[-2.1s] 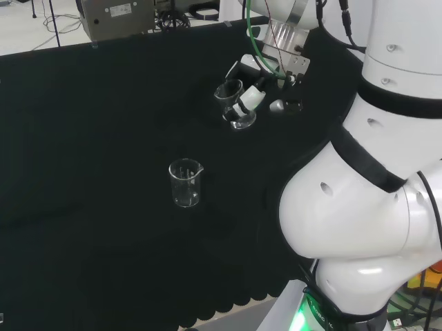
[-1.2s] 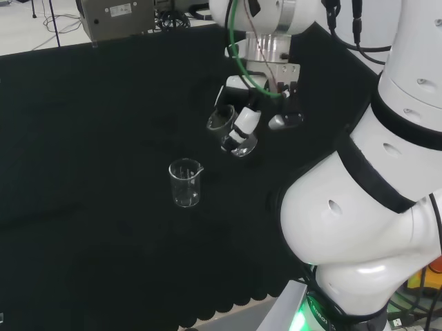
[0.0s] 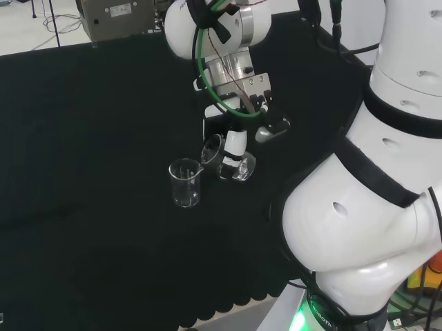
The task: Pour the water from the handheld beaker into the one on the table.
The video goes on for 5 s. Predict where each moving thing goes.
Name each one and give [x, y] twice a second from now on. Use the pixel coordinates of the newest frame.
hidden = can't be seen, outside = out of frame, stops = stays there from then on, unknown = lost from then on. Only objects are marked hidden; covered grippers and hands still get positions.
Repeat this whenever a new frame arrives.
clear glass beaker: [228, 159] [224, 157] [221, 155] [218, 154] [215, 154] [213, 155] [212, 155] stops
robot's hand: [217, 169] [214, 168] [211, 166] [209, 165] [206, 167] [204, 168] stops

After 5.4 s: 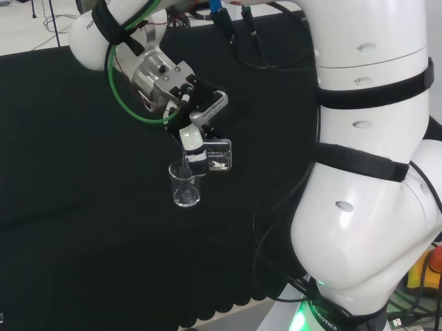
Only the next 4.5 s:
clear glass beaker: [207, 154] [207, 154] [205, 153] [203, 153] [201, 153] [200, 152] [198, 152] [198, 149] [198, 148] [204, 142]
robot's hand: [202, 168] [203, 167] [201, 165] [202, 164] [200, 164] [195, 165] [195, 165] [193, 162] [191, 162] [194, 156]

